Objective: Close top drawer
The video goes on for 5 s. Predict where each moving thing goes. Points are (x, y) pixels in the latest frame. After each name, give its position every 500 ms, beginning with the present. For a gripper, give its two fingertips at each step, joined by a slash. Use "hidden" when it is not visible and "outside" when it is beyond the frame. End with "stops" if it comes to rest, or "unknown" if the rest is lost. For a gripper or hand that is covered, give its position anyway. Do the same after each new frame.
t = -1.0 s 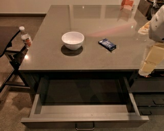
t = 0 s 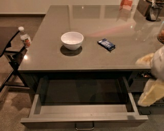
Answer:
dark gray drawer: (85, 102) (85, 102) (85, 102) (85, 102) (85, 102) (85, 102) (85, 102) (85, 102) (85, 102) (85, 102) (84, 95)
robot gripper with yellow fingers: (136, 63)/(140, 104) (135, 81)/(138, 103) (135, 99)/(135, 103) (129, 109)/(129, 113) (124, 119)/(124, 123) (118, 126)/(118, 129) (112, 125)/(112, 129) (108, 125)/(108, 129) (108, 125)/(108, 129) (108, 123)/(109, 130) (109, 113)/(108, 130)

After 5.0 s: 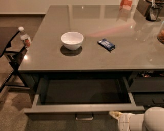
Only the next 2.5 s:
dark gray drawer: (84, 95) (84, 86) (84, 80) (84, 76) stops
robot gripper with yellow fingers: (109, 113)/(108, 130) (108, 101)/(106, 123) (106, 95)/(105, 99) (107, 93)/(105, 102) (108, 89)/(105, 110) (109, 86)/(106, 114)

